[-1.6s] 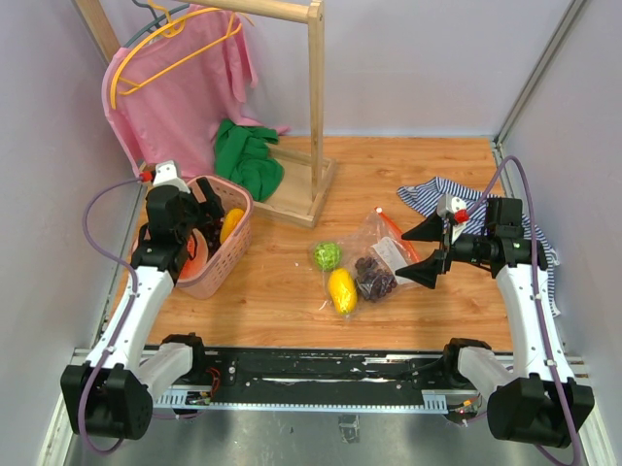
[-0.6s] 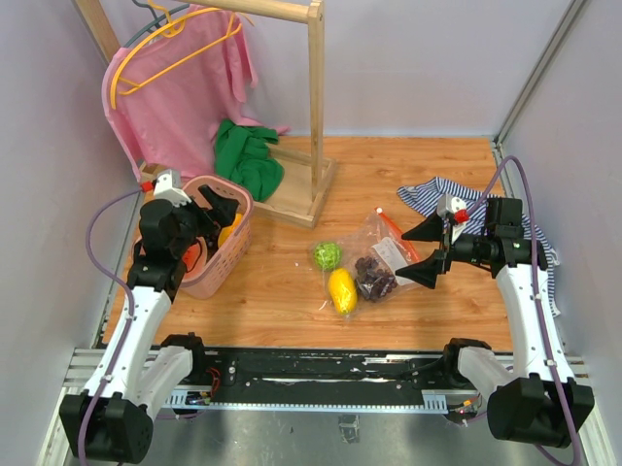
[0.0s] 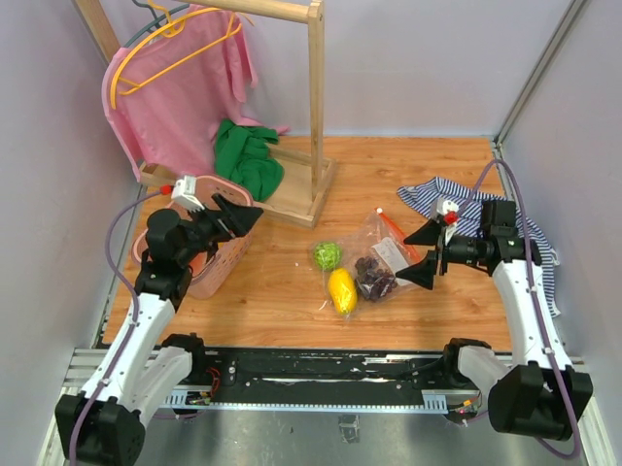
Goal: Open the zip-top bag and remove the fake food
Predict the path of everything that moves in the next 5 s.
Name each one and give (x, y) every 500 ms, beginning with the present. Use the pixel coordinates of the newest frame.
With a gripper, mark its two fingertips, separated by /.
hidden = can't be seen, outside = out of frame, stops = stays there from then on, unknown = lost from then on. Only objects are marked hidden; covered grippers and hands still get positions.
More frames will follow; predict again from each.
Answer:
clear zip-top bag with orange seal: (372, 265) (372, 265) (372, 266) (368, 272) (365, 279) (361, 285) (360, 288) (358, 291) (358, 284) (356, 276) (354, 271)
bunch of dark purple grapes: (374, 279) (374, 279) (374, 280) (372, 287) (370, 295) (368, 302) (367, 304) (367, 306) (373, 293) (387, 280) (404, 270)
yellow fake mango: (342, 290) (342, 290) (342, 291) (341, 294) (340, 297) (339, 300) (337, 305) (336, 309) (333, 303) (328, 296) (324, 290)
bumpy green fake fruit: (327, 255) (327, 255) (327, 256) (332, 257) (337, 259) (342, 260) (344, 263) (345, 266) (337, 261) (329, 254) (325, 249)
robot's left gripper: (240, 213)/(261, 208) (291, 244)/(309, 246) (310, 271)/(330, 268) (319, 283)/(339, 279) (327, 286)/(343, 283) (334, 287)/(345, 286) (338, 288)/(348, 287) (339, 289)/(346, 288) (334, 282)/(335, 282) (324, 270)/(324, 270) (320, 267)/(320, 267)
robot's right gripper: (396, 273)/(404, 242) (417, 245)/(428, 230) (414, 247)/(416, 244) (393, 265)/(395, 261) (384, 296)/(382, 268) (382, 310)/(372, 277) (381, 312)/(372, 285) (375, 300)/(373, 293) (382, 287)/(381, 282) (395, 274)/(395, 269) (408, 264)/(409, 259)

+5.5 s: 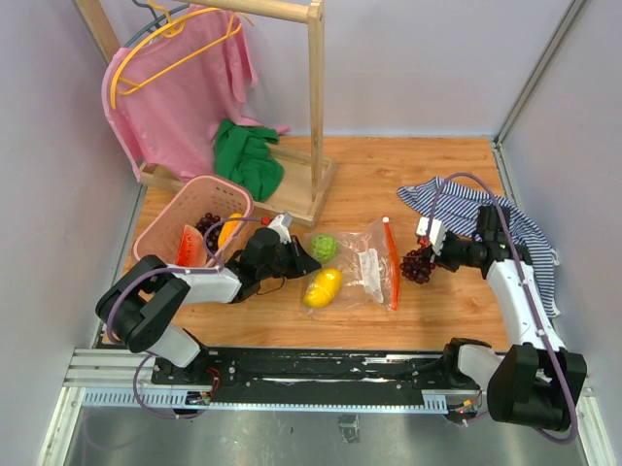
bunch of dark purple grapes: (418, 265) (417, 260) (409, 255) (396, 252) (384, 260) (380, 265) (383, 266) (382, 267) (367, 266) (344, 257) (300, 234)
robot's left gripper: (320, 265)/(320, 264) (309, 260)/(325, 259) (306, 248)/(326, 254) (338, 253)/(347, 264) (355, 249)/(364, 264) (375, 256)/(383, 272) (383, 261)/(389, 273) (383, 266)/(384, 268) (369, 267)/(370, 268) (346, 258)/(347, 259) (300, 231)/(303, 232)
robot's right gripper: (425, 255)/(427, 250) (426, 249)/(428, 244) (419, 244)/(421, 239) (404, 239)/(405, 234) (386, 249)/(386, 243) (379, 253)/(379, 247) (377, 254)/(376, 248) (377, 254)/(376, 246) (375, 264)/(375, 236) (380, 273)/(379, 237) (389, 273)/(393, 239)

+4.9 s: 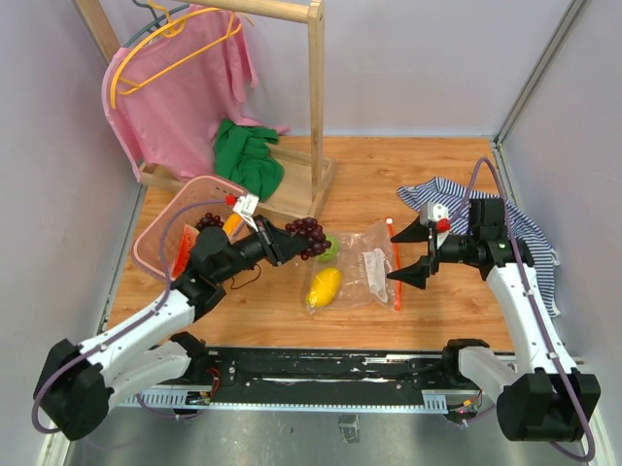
bunch of dark purple grapes: (307, 238) (255, 210) (234, 206) (216, 201) (207, 225) stops
robot's left gripper: (308, 237)/(310, 238) (255, 211)/(259, 211) (234, 208)/(238, 207) (215, 203)/(219, 202) (189, 221)/(212, 201) (200, 211)/(222, 200) (226, 218)/(239, 215) (267, 233)/(280, 234) (290, 246)/(305, 248) (296, 259)/(315, 259) (302, 268)/(319, 268)
robot's right gripper: (388, 274)/(391, 240) (393, 272)/(399, 239) (393, 272)/(399, 239) (393, 272)/(400, 239) (393, 272)/(400, 239) (393, 273)/(400, 239) (394, 271)/(402, 238) (402, 259)/(417, 232) (410, 251)/(423, 241) (409, 253)/(411, 252) (390, 262)/(391, 261)

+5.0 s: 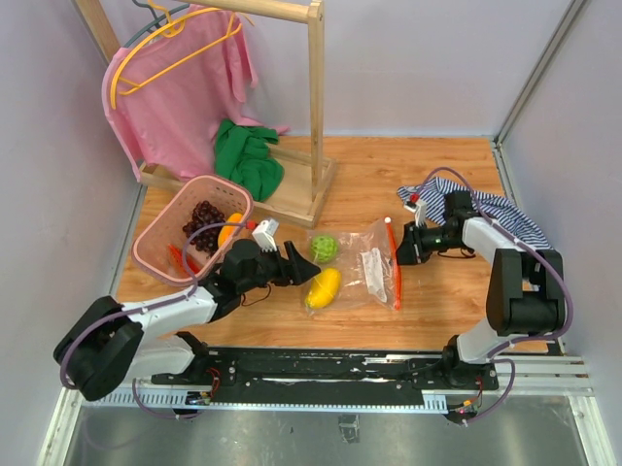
clear zip-top bag with orange seal: (354, 268) (351, 268) (349, 272) (346, 275) (341, 276) (341, 277) (344, 280) (346, 282) stops
yellow fake mango: (324, 287) (322, 289) (331, 294) (331, 297) (326, 298) (327, 299) (333, 301) (336, 303) stops
robot's left gripper: (303, 268)/(319, 268) (310, 278)/(316, 277) (317, 285)/(319, 285) (316, 277)/(325, 278) (301, 278)/(314, 279) (297, 293)/(308, 293) (308, 297)/(317, 297) (307, 291)/(318, 292) (308, 287)/(320, 296) (313, 303)/(320, 323) (319, 300)/(324, 318)
robot's right gripper: (389, 262)/(391, 262) (382, 265)/(383, 264) (370, 272)/(372, 268) (373, 281)/(372, 264) (373, 287)/(370, 267) (369, 292)/(364, 272) (367, 300)/(359, 276) (374, 293)/(368, 274) (376, 295)/(372, 282) stops

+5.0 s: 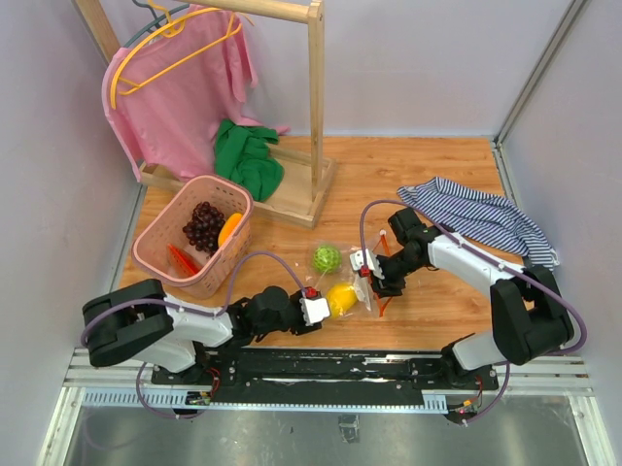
clear zip-top bag with orange seal: (349, 281) (353, 278) (358, 276) (359, 276) (361, 277) (361, 277) (361, 280) (363, 282) (369, 282) stops
yellow fake mango: (339, 300) (348, 297) (357, 294) (357, 294) (357, 294) (357, 294) (358, 297) (360, 302) (365, 301) (369, 299) (375, 297)
bumpy green fake fruit: (327, 258) (333, 259) (340, 259) (341, 259) (342, 258) (343, 257) (345, 258) (347, 260) (354, 257) (361, 254) (363, 252)
robot's left gripper: (320, 300)/(325, 318) (331, 302)/(334, 314) (339, 305)/(340, 309) (339, 306)/(339, 307) (334, 294)/(341, 313) (356, 289)/(358, 296) (349, 300)/(350, 301) (349, 307)/(350, 309) (357, 297)/(358, 298) (368, 288)/(368, 289) (369, 286)/(370, 287)
robot's right gripper: (374, 298)/(369, 283) (372, 299)/(365, 277) (375, 298)/(367, 274) (384, 298)/(377, 275) (384, 300)/(377, 278) (384, 300)/(377, 279) (383, 300)/(375, 276) (380, 307)/(368, 277) (382, 310)/(369, 277) stops

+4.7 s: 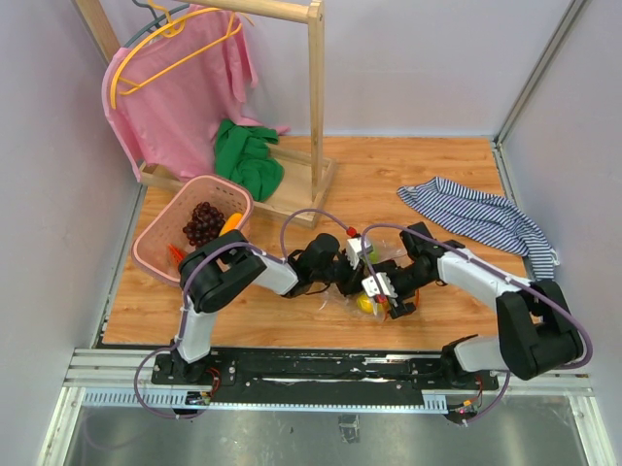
yellow fake mango: (370, 299) (378, 295) (387, 291) (394, 287) (401, 286) (410, 287) (417, 284) (415, 269) (413, 252) (401, 245) (388, 247)
robot's left gripper: (370, 287)/(371, 288) (364, 285)/(364, 286) (357, 285)/(358, 286) (356, 285)/(356, 285) (354, 284)/(355, 285) (352, 283)/(353, 284) (350, 266)/(355, 272) (342, 248)/(350, 257) (328, 239)/(338, 252) (328, 232)/(332, 231) (354, 231)/(370, 223)
robot's right gripper: (386, 312)/(372, 283) (388, 308)/(377, 285) (394, 299)/(384, 275) (405, 296)/(396, 270) (411, 297)/(402, 271) (421, 300)/(414, 273) (430, 298)/(425, 271) (423, 287)/(420, 258) (412, 270)/(415, 241) (400, 263)/(403, 234) (385, 268)/(386, 239)

